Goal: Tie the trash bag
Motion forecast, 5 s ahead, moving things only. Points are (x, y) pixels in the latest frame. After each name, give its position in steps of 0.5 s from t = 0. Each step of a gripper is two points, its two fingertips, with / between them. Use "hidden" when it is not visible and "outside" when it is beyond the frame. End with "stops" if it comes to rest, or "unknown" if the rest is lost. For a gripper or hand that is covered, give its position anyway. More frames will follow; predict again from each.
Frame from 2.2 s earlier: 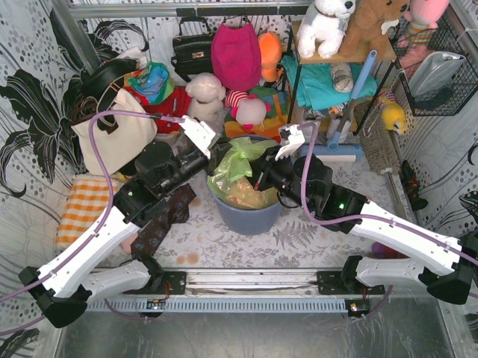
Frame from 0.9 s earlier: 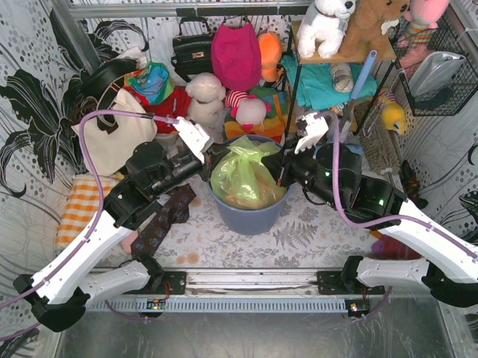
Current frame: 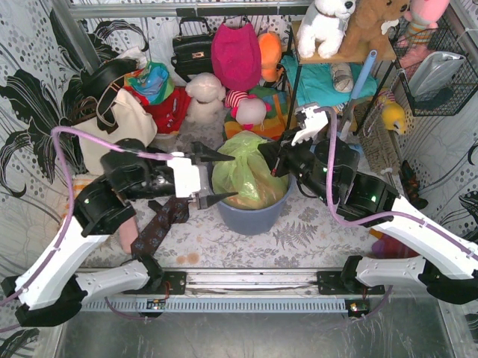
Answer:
robot's left gripper: (234, 159)/(238, 193) (255, 185)/(252, 215) (265, 187)/(265, 187) (281, 164)/(281, 164) (264, 132)/(264, 132) (259, 126)/(259, 126) (259, 129)/(259, 129) (261, 133)/(261, 133) (266, 127)/(266, 127) (267, 132)/(267, 132) (251, 127)/(262, 141)
robot's right gripper: (260, 145)/(260, 145) (260, 144)/(260, 144) (261, 144)/(261, 144) (272, 142)/(272, 142) (274, 150)/(274, 150) (249, 167)/(249, 167) (236, 166)/(236, 166) (231, 160)/(231, 160) (226, 161)/(226, 161) (218, 152)/(218, 152) (234, 140)/(234, 140)

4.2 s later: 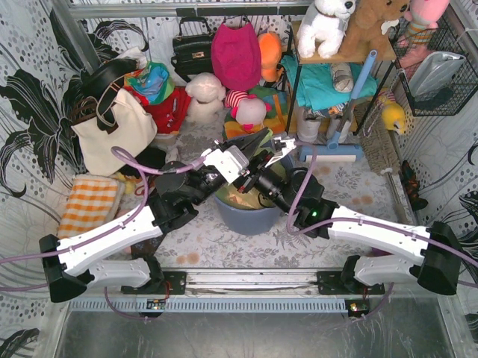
robot's left gripper: (268, 129)/(268, 129) (259, 130)/(262, 133) (240, 121)/(259, 139) (205, 113)/(221, 120) (231, 144)/(236, 150) (235, 161)/(235, 161) (239, 176)/(239, 176) (240, 184)/(242, 194) (217, 159)/(225, 174) (228, 155)/(232, 160) (235, 174)/(235, 174)
robot's right gripper: (219, 161)/(219, 161) (224, 144)/(224, 144) (238, 142)/(238, 142) (242, 142)/(242, 142) (240, 142)/(240, 142) (238, 142)/(238, 142) (238, 141)/(238, 141) (230, 150)/(230, 150) (228, 152)/(228, 152) (228, 152)/(228, 152) (228, 148)/(228, 148)

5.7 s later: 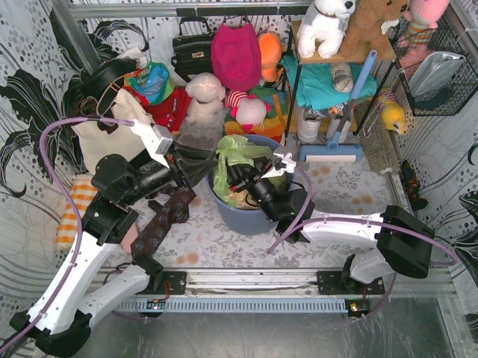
robot's left gripper: (213, 153)/(219, 161) (219, 141)/(224, 144) (214, 143)/(220, 146) (217, 149)/(222, 151) (218, 150)/(220, 151) (206, 146)/(214, 148) (209, 148)/(217, 149) (214, 149)/(220, 151) (219, 150)/(219, 150) (211, 146)/(211, 146) (209, 145)/(209, 145)
robot's right gripper: (217, 153)/(217, 153) (216, 155)/(216, 155) (216, 155)/(216, 155) (217, 155)/(217, 155) (216, 155)/(216, 155) (216, 155)/(216, 155) (216, 156)/(216, 156) (215, 155)/(215, 155) (215, 156)/(215, 156) (218, 155)/(219, 154) (235, 157)/(245, 148)

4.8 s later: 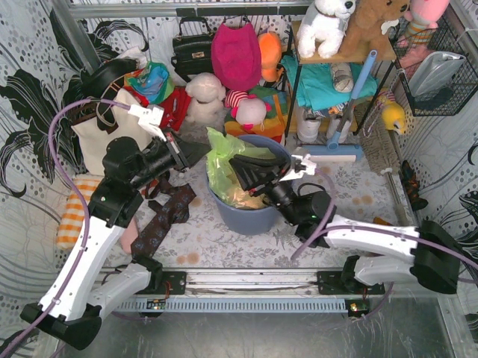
green trash bag: (240, 171) (242, 169) (245, 170) (248, 172) stops
robot's left gripper: (209, 146)/(209, 146) (212, 140)/(212, 140) (209, 136)/(209, 136) (196, 129)/(196, 129) (224, 149)/(228, 158) (241, 167)/(246, 176) (240, 161)/(243, 165) (232, 151)/(232, 151) (207, 147)/(207, 147) (197, 164)/(197, 164) (205, 161)/(205, 161)
robot's right gripper: (230, 158)/(234, 156) (220, 150)/(237, 136) (234, 135)/(234, 135) (265, 147)/(265, 147) (263, 152)/(263, 152) (261, 151)/(261, 151) (261, 151)/(261, 151) (265, 150)/(265, 150) (287, 149)/(287, 149) (307, 157)/(307, 157) (296, 151)/(317, 153)

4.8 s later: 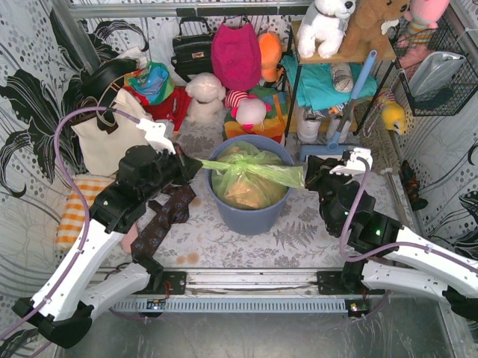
robot's left gripper: (201, 163)/(201, 163) (207, 161)/(207, 161) (210, 160)/(210, 160) (212, 161)/(212, 161) (213, 161)/(213, 161) (213, 161)/(213, 161) (214, 161)/(214, 161) (213, 161)/(213, 161) (213, 160)/(213, 160) (205, 136)/(205, 136) (199, 160)/(199, 160)
robot's right gripper: (310, 156)/(312, 156) (286, 155)/(314, 156) (281, 158)/(307, 160) (270, 167)/(293, 166) (266, 171)/(285, 169) (266, 173)/(284, 171) (284, 183)/(305, 183) (290, 182)/(298, 181) (282, 180)/(282, 180) (294, 130)/(294, 130) (316, 151)/(316, 151)

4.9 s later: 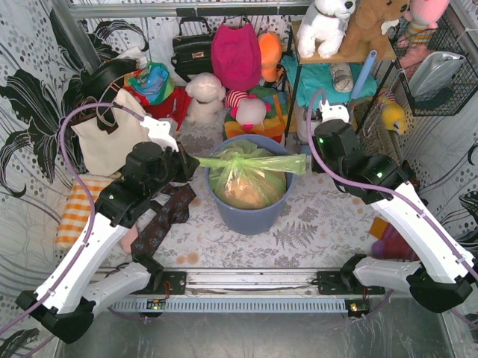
robot's left gripper: (198, 161)/(198, 161) (193, 152)/(204, 153) (186, 159)/(197, 150) (195, 159)/(198, 141) (205, 167)/(209, 148) (202, 165)/(207, 146) (203, 165)/(209, 145) (203, 164)/(209, 145) (203, 160)/(210, 144) (208, 148)/(208, 148) (220, 132)/(220, 132)
robot's right gripper: (316, 154)/(316, 154) (299, 157)/(325, 155) (308, 164)/(329, 171) (308, 155)/(325, 169) (307, 153)/(321, 169) (295, 156)/(306, 175) (285, 145)/(295, 165) (286, 143)/(295, 160) (282, 148)/(286, 155) (284, 152)/(284, 152) (275, 125)/(275, 125)

